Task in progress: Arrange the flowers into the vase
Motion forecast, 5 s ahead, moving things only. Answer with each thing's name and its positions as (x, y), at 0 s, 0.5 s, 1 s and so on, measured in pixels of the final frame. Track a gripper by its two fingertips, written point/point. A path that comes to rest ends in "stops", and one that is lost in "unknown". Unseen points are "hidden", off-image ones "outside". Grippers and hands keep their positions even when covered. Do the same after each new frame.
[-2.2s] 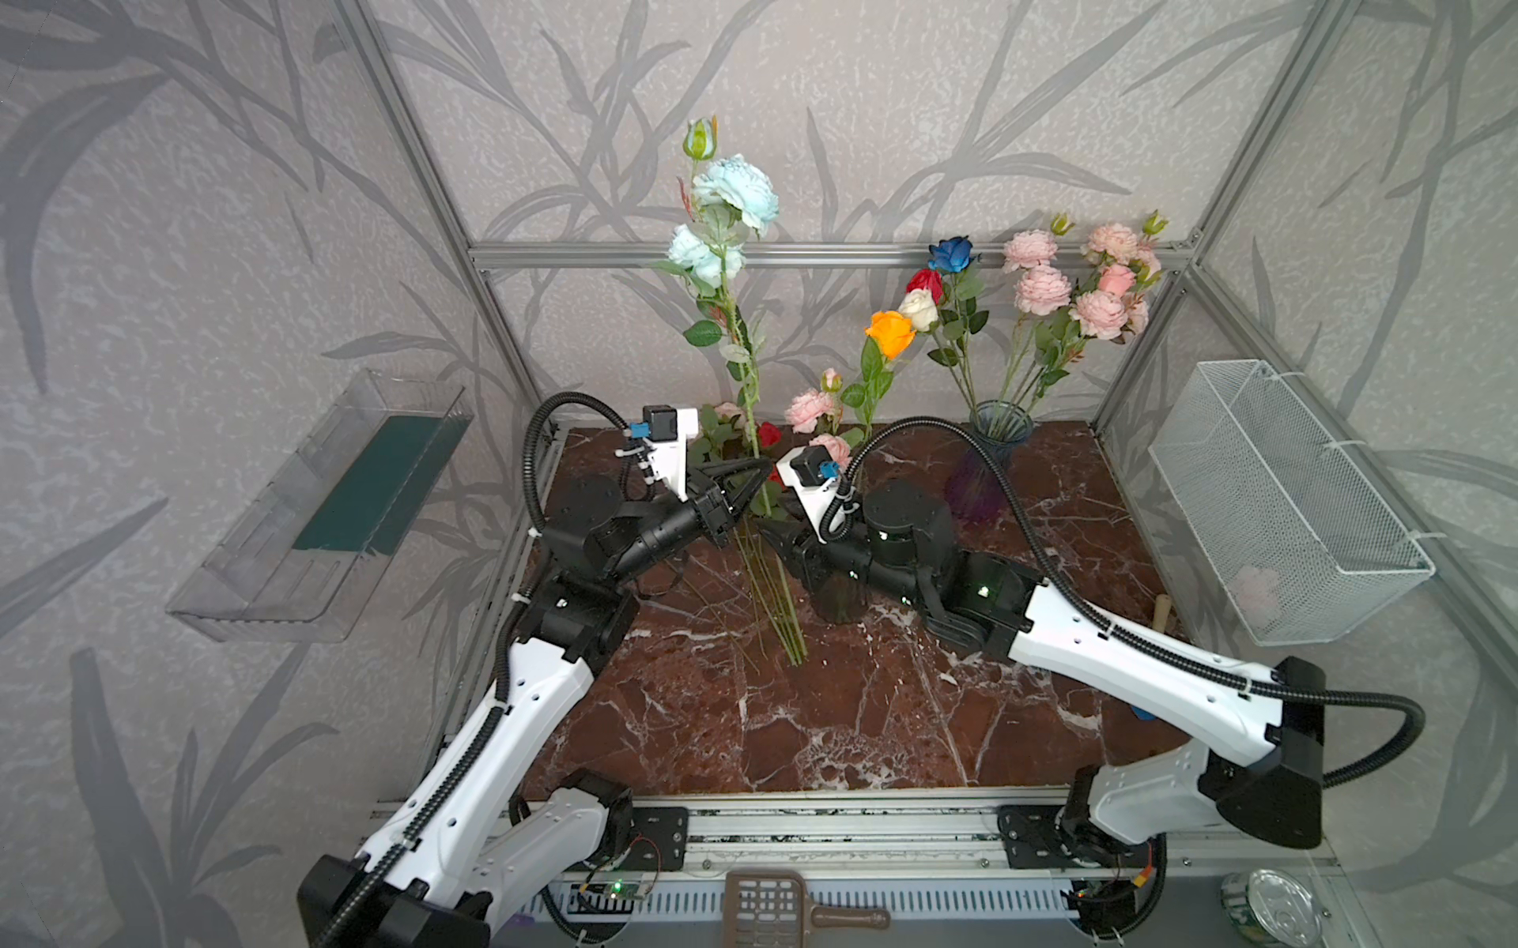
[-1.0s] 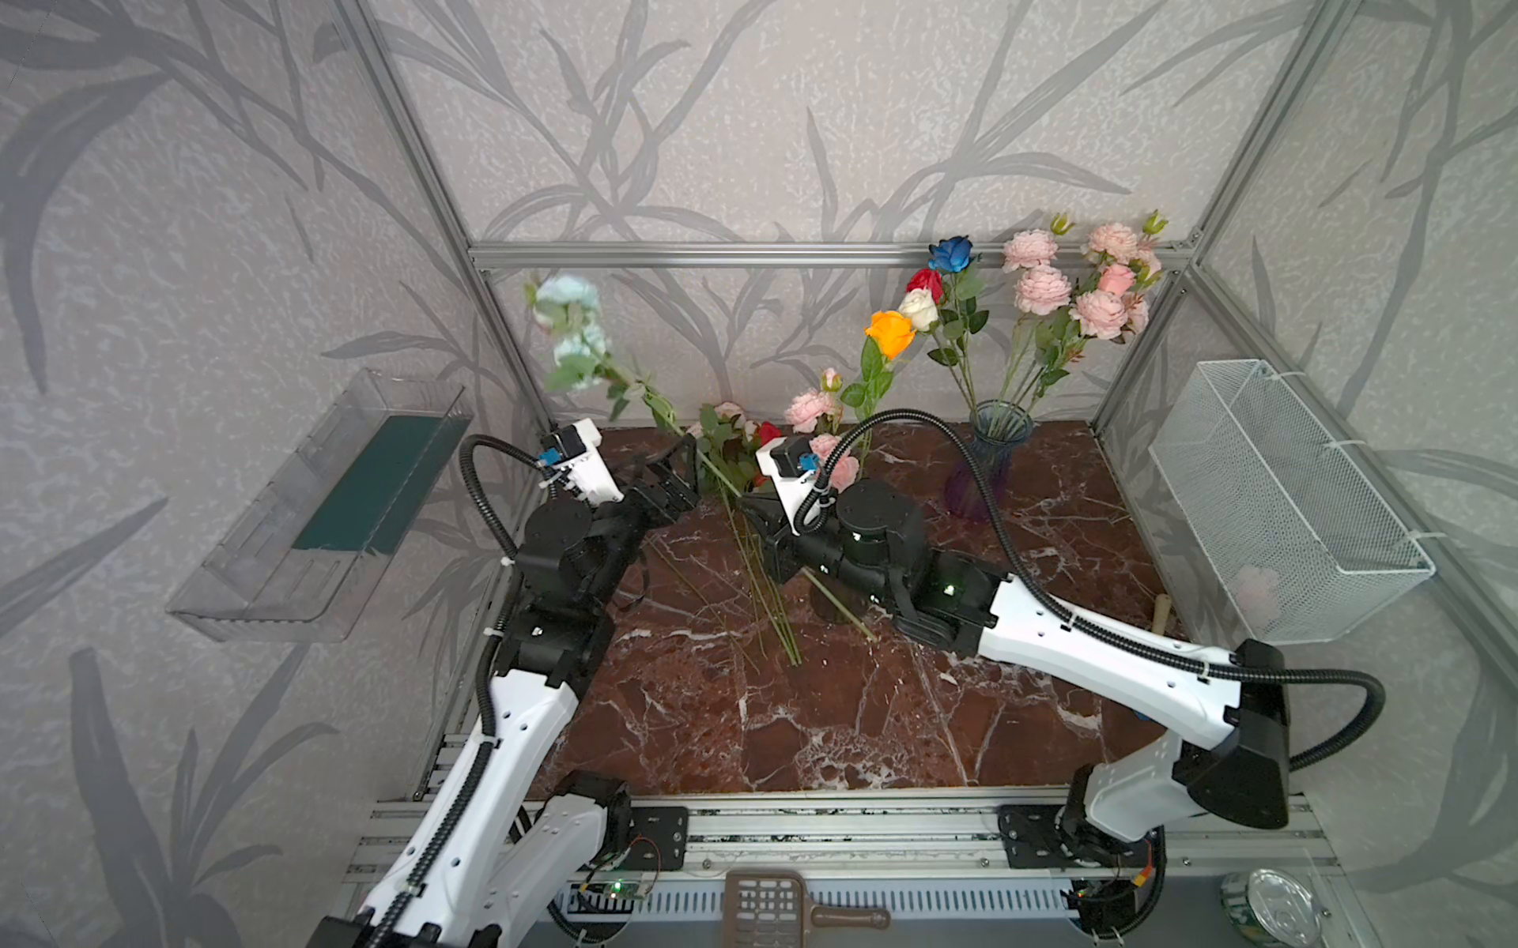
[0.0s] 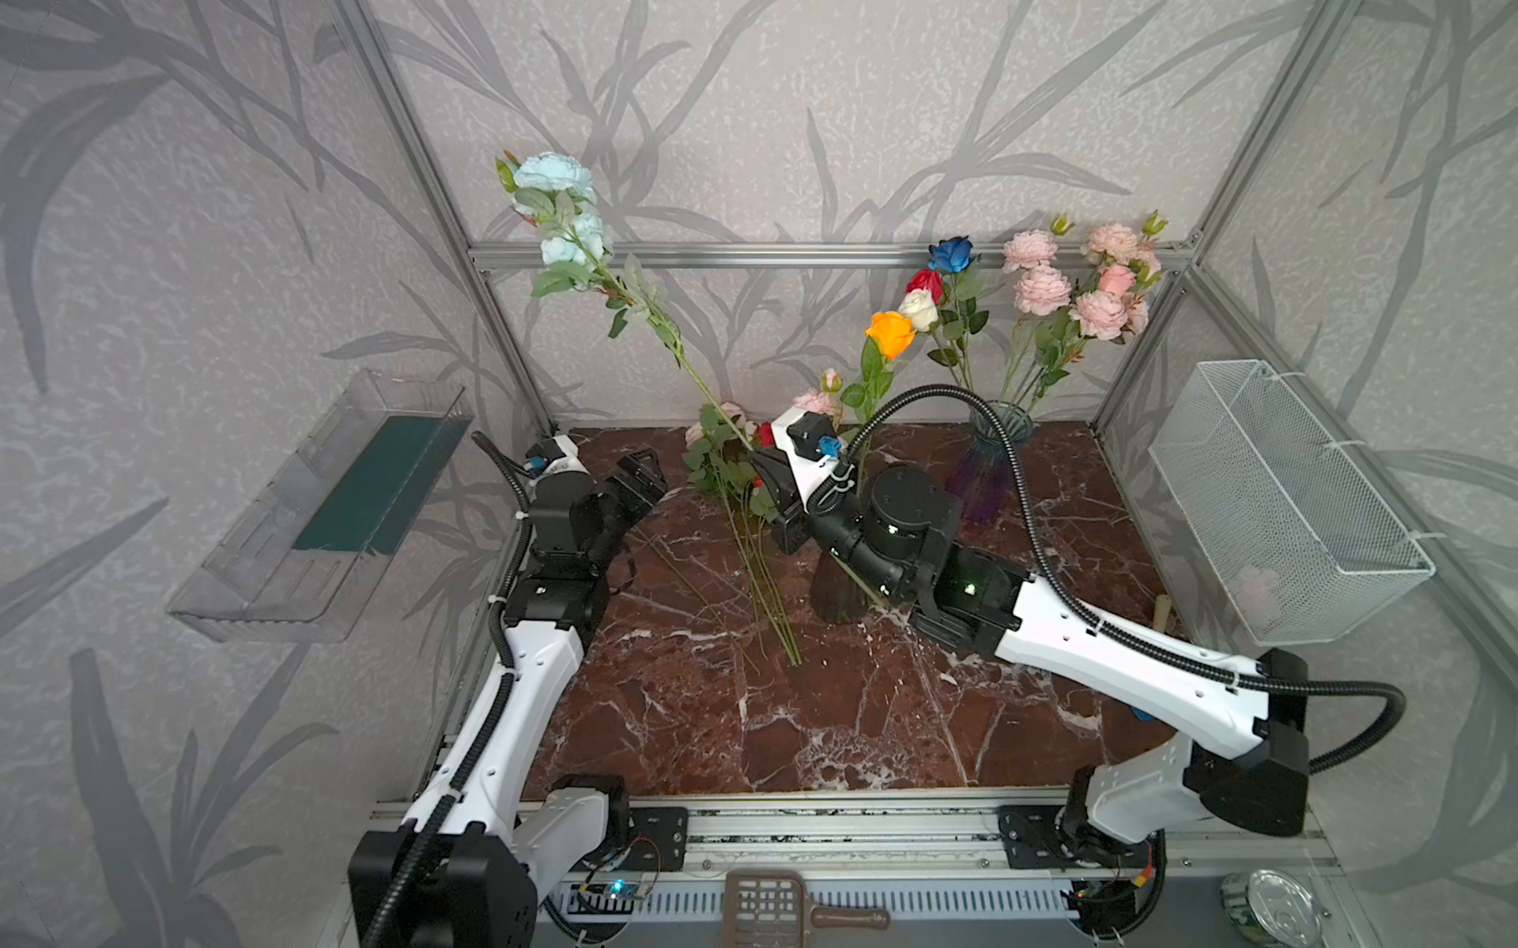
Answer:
light blue flower stem: (678, 360) (719, 346) (728, 337) (715, 364) (693, 393) (672, 387) (680, 382) (695, 397) (725, 361) (808, 246) (886, 244)
robot's left gripper: (617, 484)/(651, 453) (643, 456)/(673, 436) (700, 414)/(707, 416) (709, 413)/(708, 417) (714, 414)/(714, 415) (716, 415)/(716, 415) (723, 427)/(723, 428) (738, 446)/(745, 450) (683, 446)/(710, 448) (641, 451)/(668, 438) (642, 453)/(667, 439)
robot's right gripper: (752, 454)/(753, 453) (779, 438)/(781, 437) (791, 436)/(792, 435) (761, 461)/(762, 460) (748, 468)/(748, 468) (736, 479)/(739, 477) (723, 475)/(744, 458) (721, 492)/(722, 491) (749, 507)/(750, 506) (798, 397)/(799, 396) (847, 375)/(848, 375)

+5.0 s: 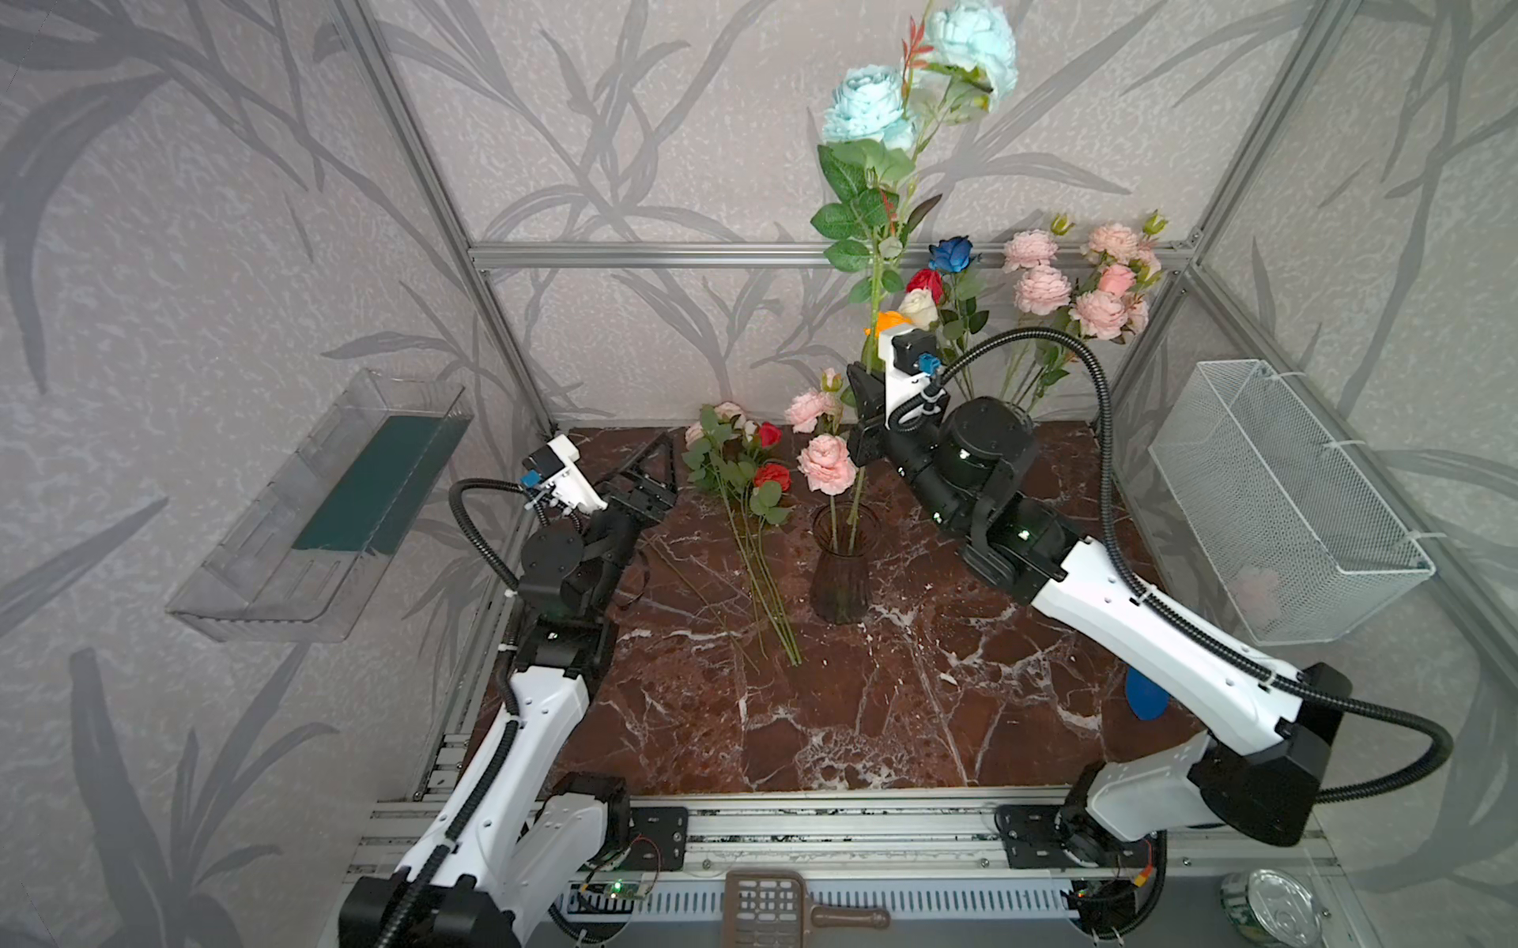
light blue flower stem: (889, 232) (835, 398) (855, 401) (880, 399) (894, 398) stops
cream rose: (669, 540) (669, 540) (669, 540) (669, 540) (669, 540) (669, 540) (669, 540) (673, 532) (707, 465) (776, 469) (773, 455)
robot's left gripper: (641, 452)/(667, 438) (643, 455)/(668, 439) (645, 458)/(670, 441) (653, 468)/(679, 446) (645, 509)/(675, 481) (650, 543)/(673, 528) (654, 557)/(665, 550) (659, 545)/(659, 545) (717, 456)/(717, 456) (789, 485)/(789, 485) (784, 482)/(793, 489)
robot's right gripper: (848, 369)/(849, 368) (831, 455)/(845, 450) (852, 454)/(872, 448) (869, 469)/(894, 460) (903, 513)/(926, 504) (923, 545)/(946, 535) (934, 548)/(958, 539) (932, 549)/(957, 540) (892, 548)/(914, 535) (783, 553)/(808, 526) (778, 524)/(778, 523)

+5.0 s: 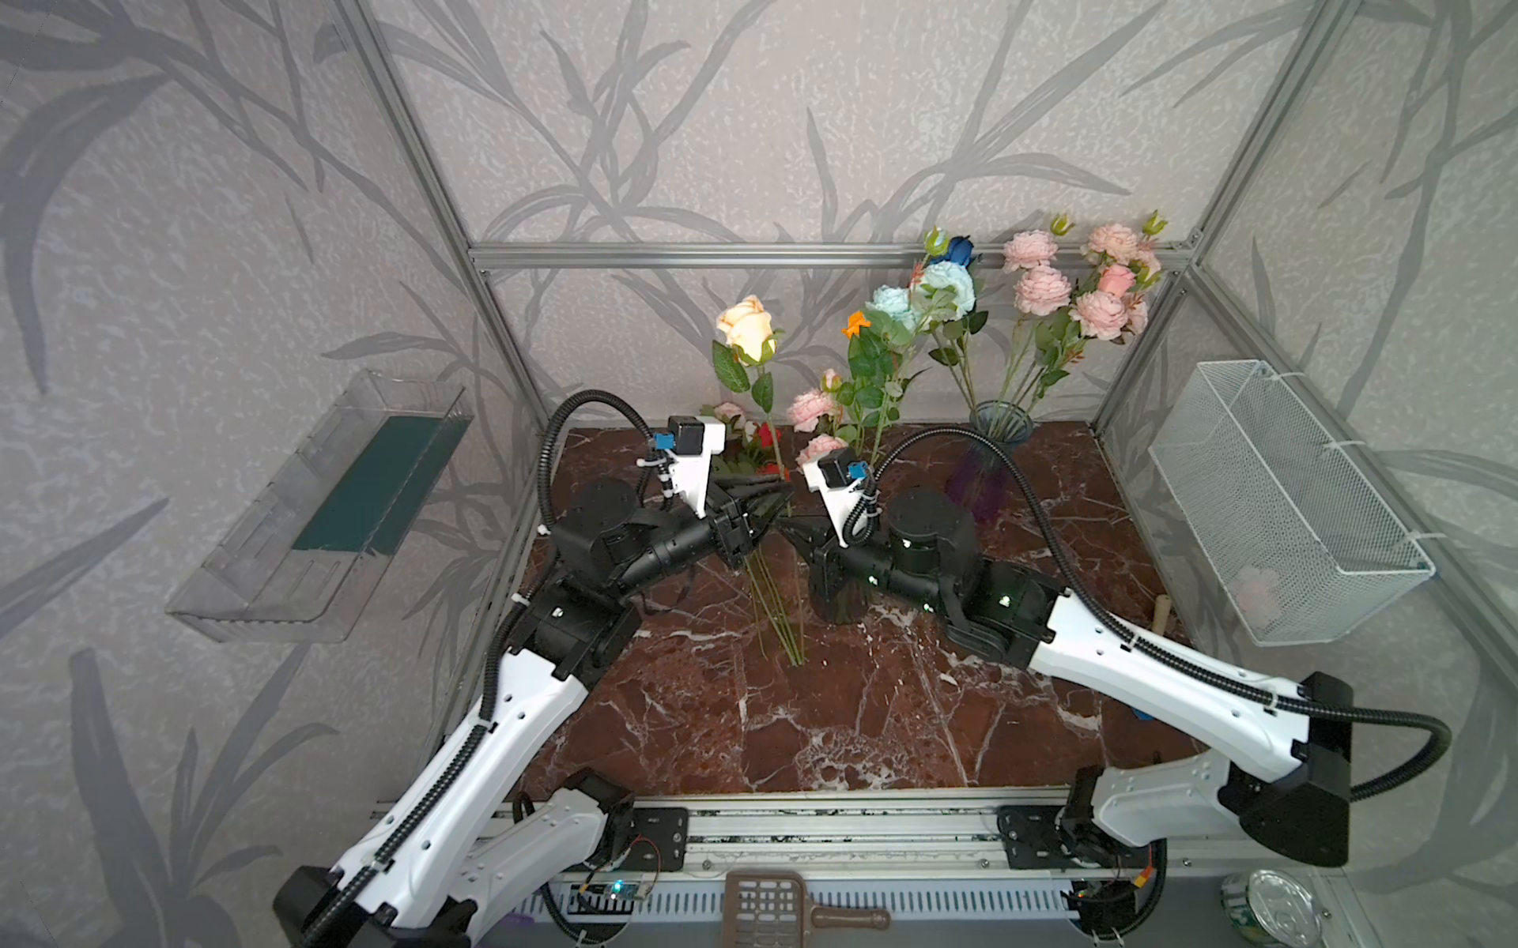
cream rose: (773, 455) (849, 398) (930, 344) (875, 419) (869, 453) stops
pink peony stem: (738, 512) (738, 512) (738, 512) (738, 512) (738, 512) (738, 512) (738, 512) (737, 512) (735, 512) (705, 519) (671, 505)
robot's left gripper: (784, 482)/(793, 489) (653, 483)/(701, 476) (636, 489)/(683, 472) (634, 488)/(681, 471) (637, 489)/(683, 471) (656, 494)/(701, 477) (707, 502)/(735, 496) (722, 517)/(738, 512) (731, 518)/(735, 517) (707, 516)/(709, 516) (671, 500)/(672, 500)
robot's right gripper: (778, 524)/(778, 523) (833, 472)/(834, 472) (897, 400)/(898, 400) (861, 444)/(874, 440) (862, 469)/(884, 463) (900, 508)/(922, 499) (907, 584)/(919, 581) stops

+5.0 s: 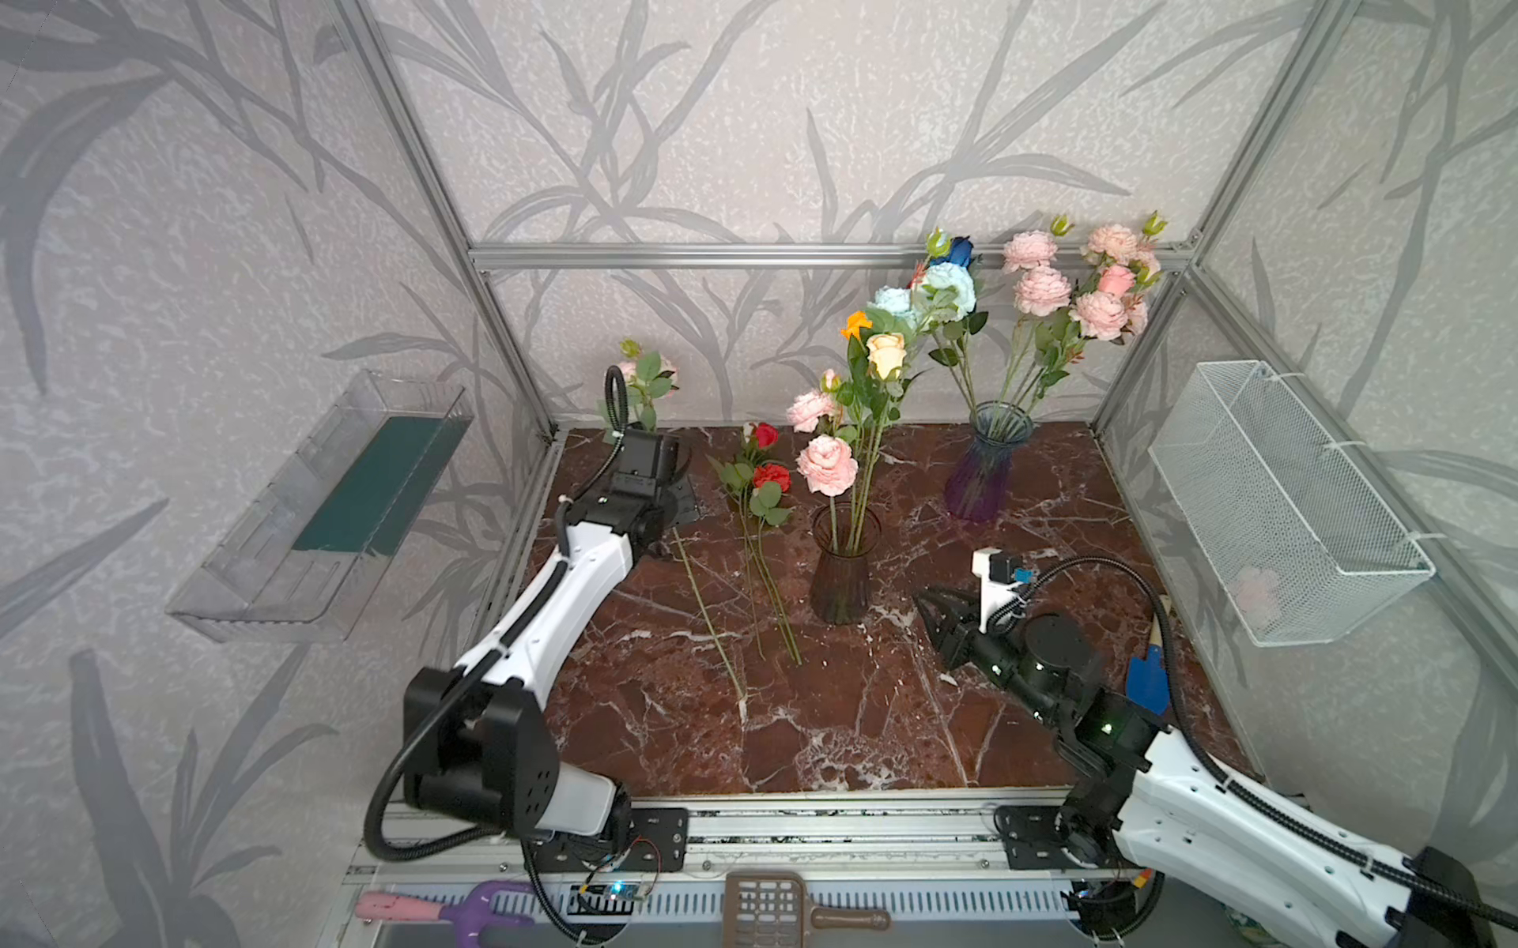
pink peony stem: (671, 505) (677, 416) (722, 403) (768, 412) (773, 419) (777, 416) (802, 412) (795, 408) (861, 374) (977, 265) (937, 305)
robot's left gripper: (671, 500)/(672, 500) (682, 429)/(683, 429) (749, 461)/(749, 461) (780, 480)/(781, 480) (785, 483)/(785, 483) (771, 473)/(794, 489) (675, 461)/(720, 470) (648, 468)/(697, 463) (635, 483)/(682, 467) stops
robot's right gripper: (916, 591)/(929, 587) (882, 594)/(912, 579) (857, 550)/(874, 533) (788, 519)/(800, 506) (769, 524)/(775, 517) (764, 525)/(765, 524) (783, 520)/(784, 519) (776, 519)/(777, 518) (818, 507)/(819, 506) (900, 422)/(902, 422) (891, 362)/(893, 362)

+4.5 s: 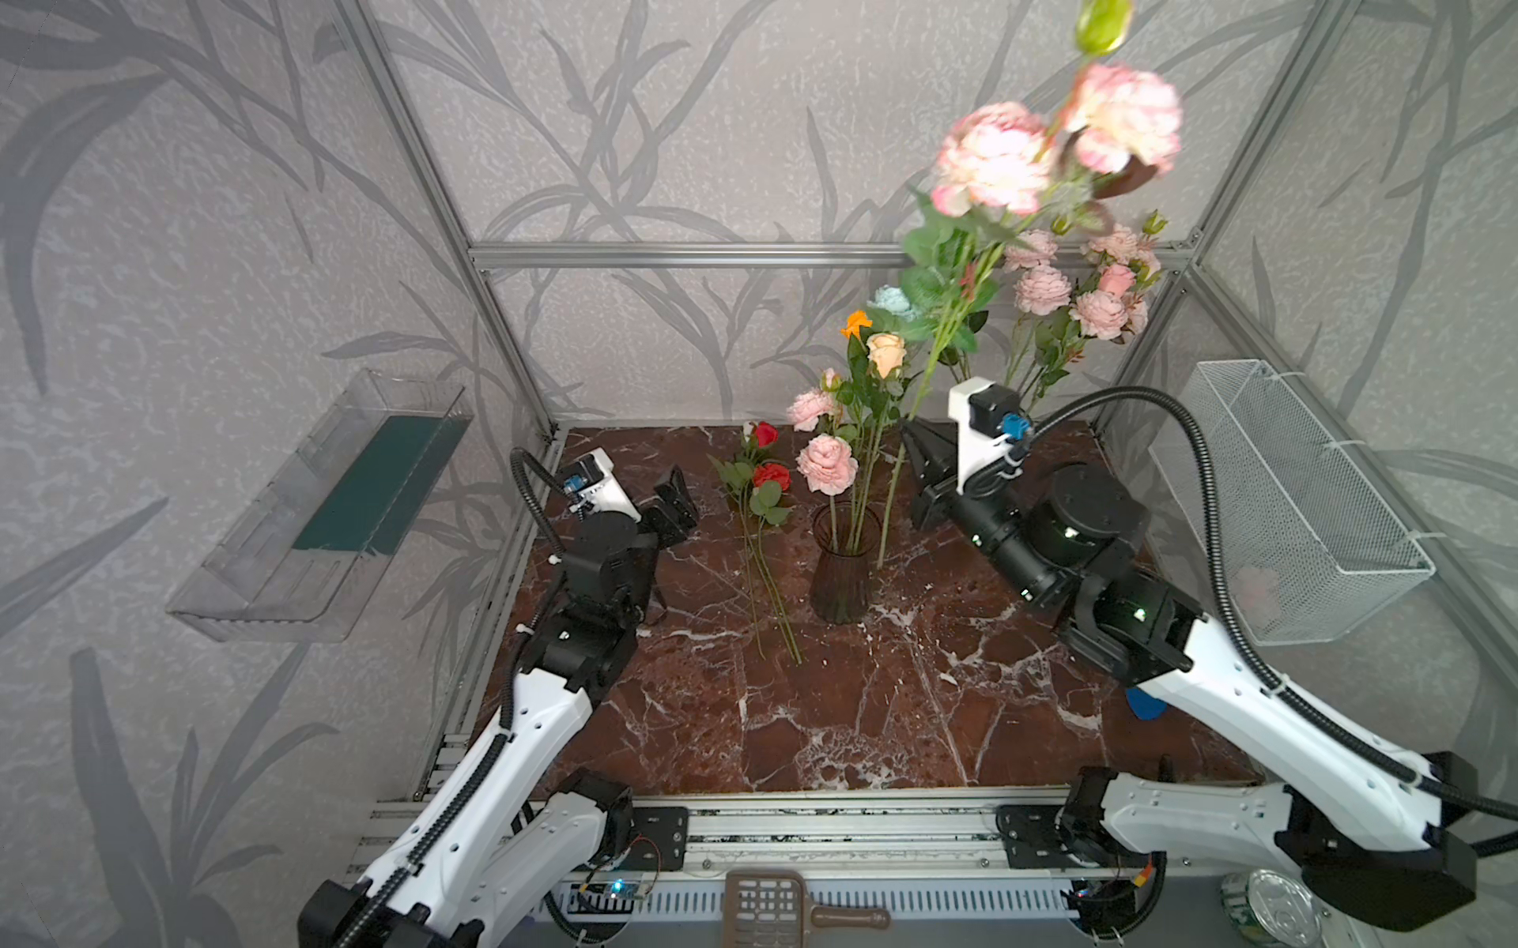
pink peony stem: (977, 265) (937, 305) (897, 344) (892, 396) (908, 404) (917, 411) stops
robot's left gripper: (631, 488)/(676, 469) (636, 491)/(680, 472) (632, 490)/(675, 469) (637, 492)/(677, 471) (640, 493)/(679, 471) (643, 494)/(680, 473) (654, 498)/(688, 478) (712, 504)/(728, 495) (736, 513)/(751, 508) stops
robot's right gripper: (900, 422)/(902, 422) (891, 362)/(893, 362) (860, 444)/(861, 444) (849, 476)/(862, 472) (849, 493)/(873, 484) (854, 506)/(883, 495) (876, 526)/(903, 512) (912, 591)/(927, 584) (901, 603)/(915, 596) stops

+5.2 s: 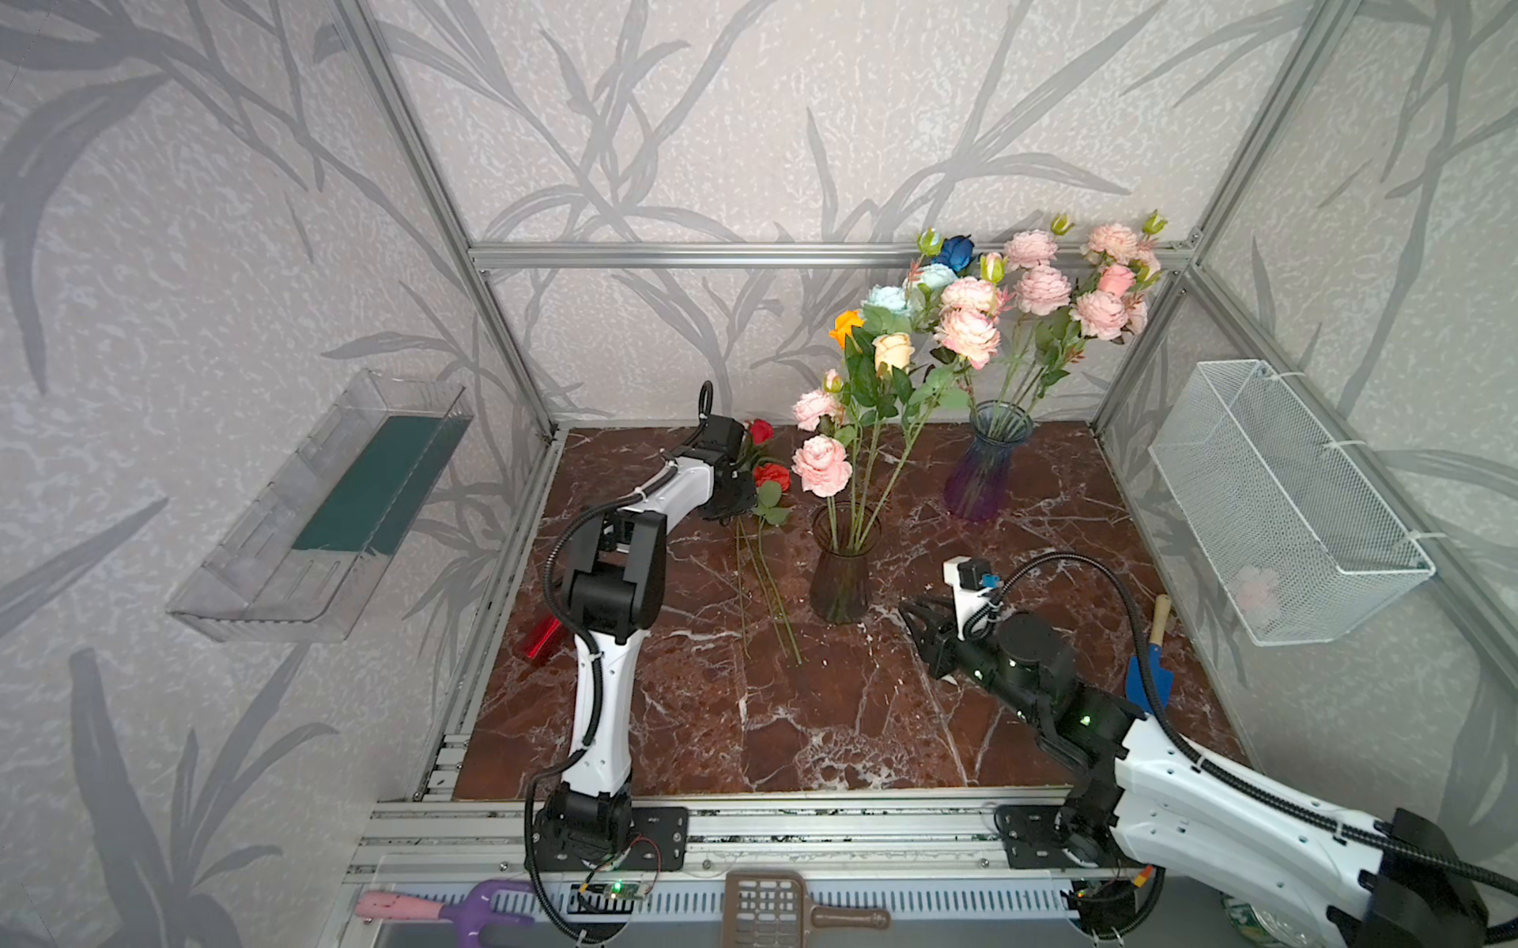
red rose: (745, 512) (738, 483) (705, 478) (692, 467) (708, 461) (725, 464) (743, 468) (776, 451) (819, 420) (854, 395) (856, 389)
robot's left gripper: (740, 506)/(742, 506) (738, 475)/(738, 475) (690, 460)/(691, 459) (683, 448)/(683, 448) (712, 449)/(712, 449) (736, 459)/(736, 459) (749, 459)/(749, 459) (760, 461)/(761, 461) (735, 461)/(762, 468) (683, 458)/(715, 456) (683, 458)/(715, 454)
robot's right gripper: (901, 606)/(915, 599) (901, 606)/(915, 599) (903, 604)/(919, 596) (890, 599)/(908, 592) (871, 572)/(892, 562) (830, 519)/(851, 506) (791, 521)/(812, 501) (760, 527)/(768, 520) (772, 516)/(773, 516) (855, 403)/(855, 403) (855, 406)/(856, 406)

